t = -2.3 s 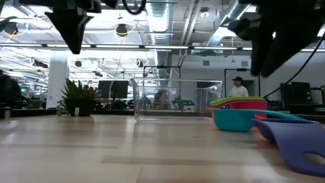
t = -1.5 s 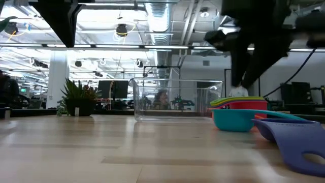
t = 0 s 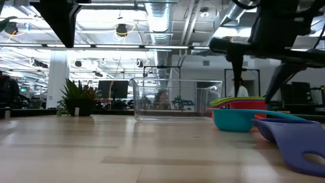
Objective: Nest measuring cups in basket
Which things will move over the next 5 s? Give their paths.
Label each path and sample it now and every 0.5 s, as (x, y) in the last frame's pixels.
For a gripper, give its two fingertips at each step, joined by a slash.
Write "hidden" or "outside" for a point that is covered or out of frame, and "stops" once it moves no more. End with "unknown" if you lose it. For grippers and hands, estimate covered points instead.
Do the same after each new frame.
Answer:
teal measuring cup: (245, 119) (245, 119) (245, 119) (245, 119) (245, 119) (233, 103) (227, 81) (247, 53) (258, 66) (247, 79) (246, 81)
dark blue measuring cup: (296, 142) (296, 142) (296, 142) (296, 142) (296, 142) (288, 138) (282, 134) stops
robot's left gripper: (69, 47)/(69, 47) (74, 46)/(74, 46) (82, 47)/(82, 47) (83, 47)/(83, 47) (83, 47)/(83, 47) (84, 47)/(84, 47) (84, 47)/(84, 47) (84, 47)/(84, 47) (86, 47)/(86, 47) stops
robot's right gripper: (267, 102)/(237, 94) (262, 103)/(232, 95) (256, 103)/(227, 95) (264, 113)/(235, 106) (261, 119)/(237, 113) (255, 116)/(253, 116) (234, 76)/(234, 76) (276, 51)/(276, 51) (255, 60)/(254, 60) (254, 80)/(254, 80) (252, 80)/(252, 80)

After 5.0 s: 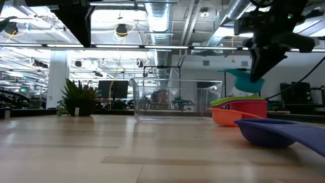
teal measuring cup: (246, 81) (246, 81) (245, 94) (243, 103) stops
orange measuring cup: (234, 117) (234, 117) (234, 117) (234, 117) (234, 117) (234, 117) (234, 117) (234, 117) (234, 117) (234, 117) (227, 118)
robot's left gripper: (87, 47)/(87, 47) (88, 46)/(88, 46) (88, 46)/(88, 46) (88, 46)/(88, 46) (89, 46)/(89, 46) (88, 46)/(88, 46) (89, 46)/(89, 46) (93, 47)/(93, 47) stops
robot's right gripper: (252, 80)/(252, 80) (251, 80)/(251, 80) (252, 82)/(250, 81) (251, 80)/(249, 80) (252, 97)/(250, 97) (238, 103)/(237, 103) (230, 97)/(229, 97) (238, 84)/(238, 84) (227, 101)/(227, 100) (227, 105)/(227, 105) (224, 105)/(224, 105)

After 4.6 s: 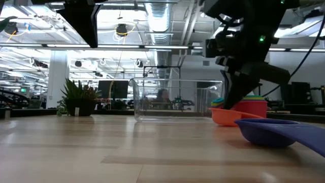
orange measuring cup: (234, 117) (225, 118) (215, 118) (200, 118) (186, 118) (177, 118) (176, 118) (181, 114) (203, 93) (216, 73) (228, 66)
robot's left gripper: (94, 47)/(94, 47) (94, 47)/(94, 47) (95, 47)/(95, 47) (95, 47)/(95, 47) (97, 47)/(97, 47) (149, 43)/(149, 43) (181, 91)/(182, 91) (183, 110)/(186, 112) (195, 129)/(196, 130) (239, 59)/(239, 59) (250, 42)/(250, 42)
robot's right gripper: (227, 106)/(226, 106) (220, 90)/(220, 90) (238, 89)/(238, 89) (248, 116)/(247, 116) (232, 108)/(232, 108) (239, 32)/(239, 32) outside/(264, 0) (274, 17)/(274, 17) (277, 14)/(277, 14) outside outside

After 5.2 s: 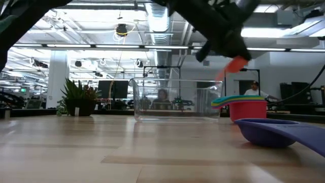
orange measuring cup: (234, 66) (246, 75) (246, 85) (248, 91) (249, 93) (245, 98) (243, 100) stops
robot's left gripper: (251, 57)/(251, 57) (267, 72)/(267, 72) (262, 81)/(263, 80) (258, 81)/(265, 79) (261, 85)/(269, 83) (244, 92)/(249, 92) (225, 87)/(229, 88) (246, 77)/(250, 73) (192, 86)/(193, 84) (182, 123)/(182, 123) (247, 140)/(247, 140)

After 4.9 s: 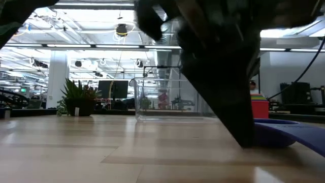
dark blue measuring cup: (282, 134) (284, 139) (285, 141) (285, 141) (285, 141) (285, 141) (285, 141) (285, 141) (285, 141) (277, 139) (249, 117)
robot's left gripper: (250, 147)/(250, 147) (230, 123)/(230, 123) (140, 60)/(140, 60) (88, 37)/(88, 37) (60, 52)/(60, 52) (66, 53)/(66, 53) (73, 52)/(73, 52) (73, 52)/(73, 52) (73, 52)/(73, 52) (77, 52)/(77, 52) (81, 52)/(81, 52)
robot's right gripper: outside outside outside outside outside outside/(304, 62) outside/(291, 57) outside/(304, 94) outside/(285, 120) outside/(290, 139) (282, 131)/(280, 131)

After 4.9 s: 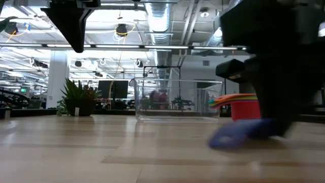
dark blue measuring cup: (246, 132) (262, 59) (252, 65) (247, 85) (246, 90) (245, 92) (244, 95) stops
robot's left gripper: (79, 52)/(79, 52) (83, 52)/(83, 52) (88, 51)/(88, 51) (88, 51)/(88, 51) (88, 51)/(88, 51) (87, 51)/(87, 51) (86, 53)/(86, 53) (84, 54)/(84, 54) (84, 52)/(84, 52) (75, 46)/(75, 46) (84, 45)/(84, 45)
robot's right gripper: (289, 136)/(278, 134) (278, 58)/(278, 58) (258, 63)/(257, 63) (256, 89)/(256, 89) (258, 92)/(254, 91) (254, 92)/(251, 90) (253, 91)/(250, 90) (247, 68)/(245, 68) (270, 38)/(270, 42) (253, 3)/(257, 11) (227, 11)/(231, 18)

